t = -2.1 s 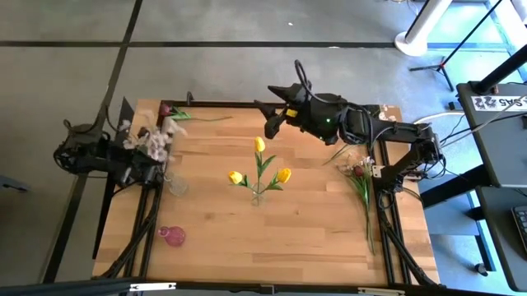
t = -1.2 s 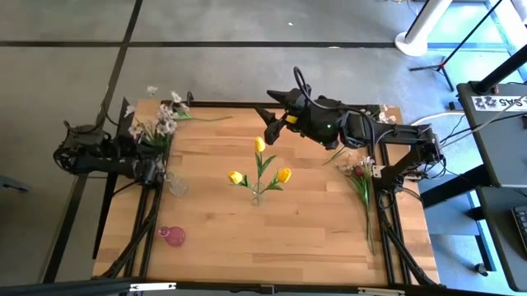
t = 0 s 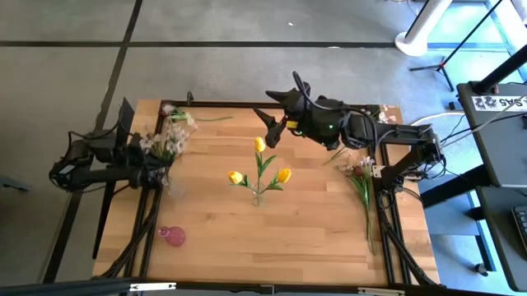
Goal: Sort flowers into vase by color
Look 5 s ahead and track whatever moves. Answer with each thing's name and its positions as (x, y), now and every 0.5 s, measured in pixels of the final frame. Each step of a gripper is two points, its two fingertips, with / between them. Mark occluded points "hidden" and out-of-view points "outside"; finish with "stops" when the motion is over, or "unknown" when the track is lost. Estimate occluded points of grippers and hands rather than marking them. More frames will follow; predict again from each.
white blossom sprig: (167, 145) (166, 160) (159, 176) (154, 188) stops
clear glass vase: (174, 188) (167, 197) stops
robot's left gripper: (171, 165)/(171, 165) (163, 173)/(160, 180) (141, 187)/(135, 192) (127, 183)/(123, 187) (146, 187)/(144, 191) (153, 172)/(153, 177) (159, 139)/(161, 143) (167, 144)/(166, 148) (173, 183)/(172, 184) (121, 222)/(123, 225) (115, 210)/(116, 213)
robot's right gripper: (254, 108)/(266, 93) (256, 105)/(269, 90) (259, 99)/(272, 85) (256, 111)/(266, 96) (258, 119)/(268, 102) (258, 120)/(268, 103) (260, 120)/(270, 103) (293, 119)/(302, 103) (318, 135)/(324, 119) (325, 136)/(331, 119) (325, 136)/(333, 121)

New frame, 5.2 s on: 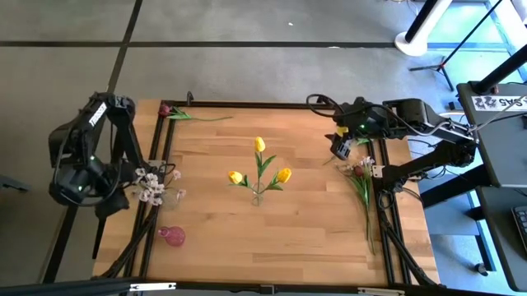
white blossom sprig: (154, 187) (155, 187) (156, 187) (161, 185) (171, 178) stops
clear glass vase: (168, 198) (168, 198) (169, 198) (173, 196) (184, 190) stops
robot's left gripper: (129, 204)/(129, 207) (146, 199)/(146, 203) (156, 193)/(155, 198) (161, 190)/(161, 194) (169, 182)/(170, 186) (167, 181)/(168, 185) (152, 191)/(151, 195) (152, 147)/(150, 151) (164, 129)/(162, 132) (167, 136)/(165, 139) (135, 180)/(129, 183)
robot's right gripper: (325, 136)/(334, 121) (324, 134)/(335, 123) (323, 133)/(334, 122) (323, 133)/(334, 122) (323, 133)/(334, 122) (322, 135)/(333, 124) (322, 135)/(332, 124) (319, 135)/(330, 126) (327, 153)/(342, 152) (342, 129)/(351, 135) (355, 134)/(361, 138)

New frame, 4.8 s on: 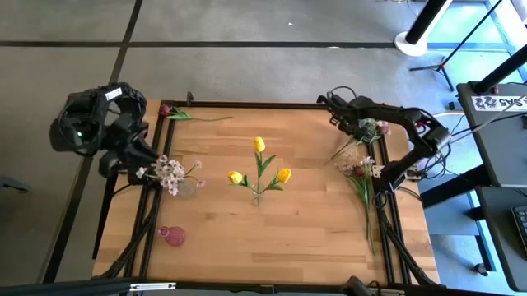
white blossom sprig: (367, 130) (365, 129) (364, 128) (332, 113) (293, 94) (263, 83) (247, 95) (228, 107) (205, 96) (186, 103) (170, 122)
dark pink tulip: (358, 142) (357, 143) (357, 144) (349, 143) (339, 140) (333, 138) stops
robot's left gripper: (159, 160)/(156, 164) (120, 184)/(116, 185) (146, 199)/(146, 199) (192, 162)/(192, 162) (204, 114)/(204, 115) (231, 109)/(231, 115) (253, 125)/(252, 136) (252, 121)/(252, 129) (242, 121)/(242, 122) (165, 107)/(165, 108) (171, 139)/(171, 139)
robot's right gripper: (349, 132)/(356, 136) (350, 131)/(356, 136) (348, 134)/(354, 138) (334, 127)/(335, 127) (302, 110)/(302, 110) (272, 102)/(272, 102) (253, 128)/(253, 127) (252, 133)/(252, 133) (259, 137)/(258, 120) (275, 134)/(275, 116) (271, 128)/(278, 116)

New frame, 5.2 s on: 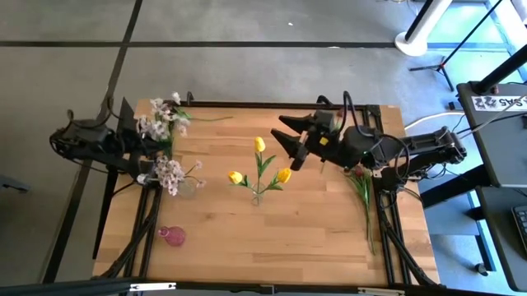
white blossom sprig: (172, 175) (169, 180) (169, 180) (171, 178) (173, 175) (164, 176) (161, 176) (161, 178) (158, 186) (148, 192) (148, 192)
white blossom sprig: (163, 129) (161, 136) (163, 140) (167, 146) (165, 149) (165, 156) (153, 160) (154, 162) (160, 168) (152, 172) (152, 172)
clear glass vase: (185, 187) (183, 191) (183, 191) (183, 191) (184, 191) (179, 192) (179, 192) (178, 194) (173, 201) (169, 204) (169, 204)
robot's left gripper: (172, 145)/(172, 145) (170, 152)/(170, 152) (170, 156)/(170, 156) (174, 157)/(174, 157) (171, 161)/(171, 162) (172, 167)/(171, 170) (157, 166)/(154, 172) (162, 177)/(161, 178) (163, 178)/(160, 182) (153, 182)/(148, 187) (144, 171)/(138, 179)

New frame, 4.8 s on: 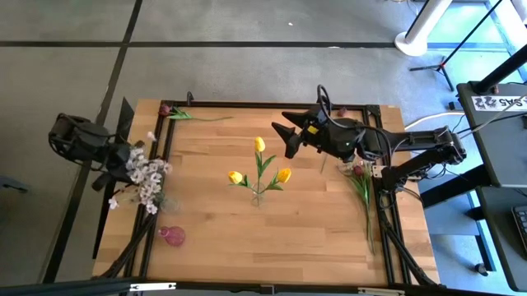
robot's left gripper: (146, 179)/(140, 186) (146, 164)/(140, 173) (155, 181)/(153, 184) (147, 183)/(143, 187) (142, 175)/(137, 182) (102, 190)/(100, 190) (91, 205)/(92, 206) (116, 152)/(114, 151) (178, 127)/(176, 129) (213, 140)/(214, 142) (203, 145)/(206, 148)
robot's right gripper: (272, 124)/(282, 114) (272, 124)/(282, 115) (272, 127)/(282, 117) (273, 129)/(282, 118) (278, 134)/(288, 121) (282, 125)/(292, 112) (286, 131)/(296, 118) (286, 106)/(296, 92) (290, 82)/(302, 68) (293, 106)/(305, 89) (294, 139)/(310, 120)

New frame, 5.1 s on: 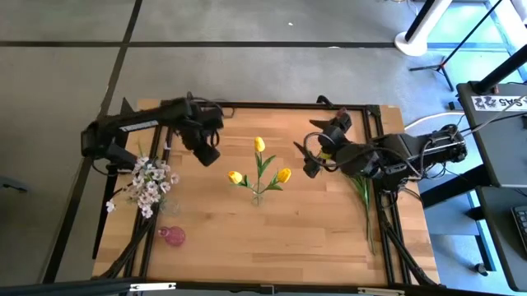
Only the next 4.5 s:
white blossom sprig: (147, 194) (147, 194) (147, 194) (147, 195) (147, 198) (165, 183) (177, 164) (183, 152) (183, 146) (183, 146)
white blossom sprig: (155, 176) (155, 176) (155, 176) (155, 176) (156, 178) (169, 165) (181, 147) (188, 135) (185, 128) (184, 127)
clear glass vase: (169, 206) (169, 206) (169, 206) (169, 206) (170, 206) (183, 194) (191, 179) (195, 168) (194, 164) (194, 163)
robot's left gripper: (199, 153)/(202, 156) (168, 185)/(176, 192) (165, 196)/(174, 202) (159, 201)/(168, 207) (160, 203)/(165, 206) (175, 194)/(179, 197) (185, 174)/(191, 176) (188, 162)/(198, 165) (187, 155)/(198, 158) (199, 137)/(210, 139)
robot's right gripper: (294, 143)/(309, 123) (290, 141)/(301, 118) (296, 150)/(303, 126) (296, 152)/(303, 128) (295, 151)/(302, 127) (298, 138)/(307, 115) (300, 132)/(308, 109) (299, 139)/(305, 115) stops

